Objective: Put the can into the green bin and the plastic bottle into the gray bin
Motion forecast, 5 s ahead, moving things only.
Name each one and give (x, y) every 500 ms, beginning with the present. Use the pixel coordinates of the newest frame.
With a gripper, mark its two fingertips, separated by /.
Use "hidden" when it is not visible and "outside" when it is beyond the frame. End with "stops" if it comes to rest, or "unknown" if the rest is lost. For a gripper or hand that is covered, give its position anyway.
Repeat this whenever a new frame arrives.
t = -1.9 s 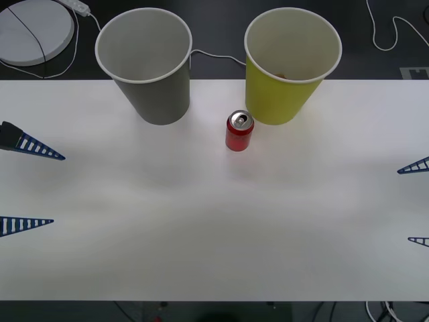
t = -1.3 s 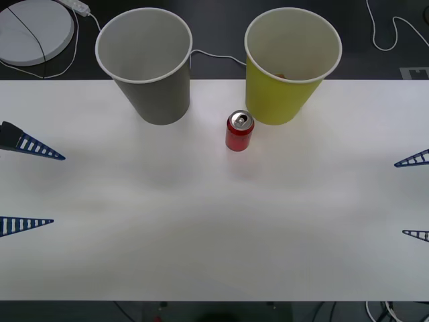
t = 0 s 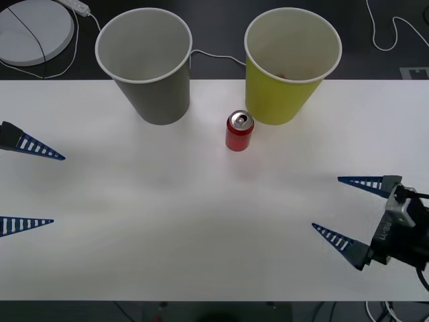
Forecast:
robot's right gripper: (315, 225)/(338, 182) (293, 214)/(324, 180) (275, 202)/(310, 176) (262, 196)/(299, 176) (244, 188)/(280, 169) (231, 175)/(267, 158) (223, 162)/(258, 146) (218, 150)/(253, 135) (214, 143)/(249, 128) (212, 135)/(247, 122) (222, 131)/(236, 125)

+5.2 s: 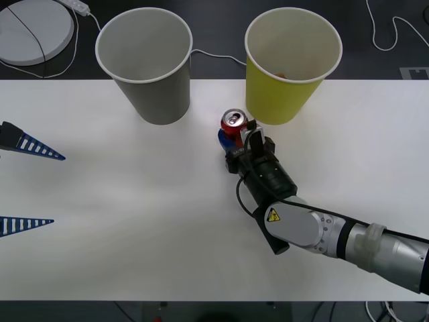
red soda can: (234, 129) (240, 138) (252, 149) (283, 156) (322, 151) (359, 129) (376, 92) (358, 53) (328, 26) (309, 22) (294, 57)
robot's right gripper: (225, 130)/(233, 126) (228, 137)/(236, 133) (239, 150)/(246, 144) (273, 162)/(278, 153) (311, 161)/(316, 151) (345, 137)/(351, 127) (362, 104)/(368, 93) (339, 63)/(346, 53) (311, 35)/(318, 26) (298, 27)/(305, 18) (294, 39)/(319, 1)

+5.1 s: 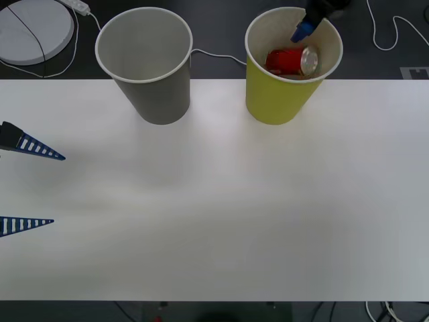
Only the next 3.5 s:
red soda can: (292, 62) (284, 73) stops
robot's right gripper: (295, 39)/(322, 0) (320, 49)/(344, 4) (347, 96)/(368, 44) (366, 149)/(377, 93) (378, 180)/(382, 122) (387, 206)/(389, 147) (391, 225)/(392, 166) (389, 236)/(389, 176)

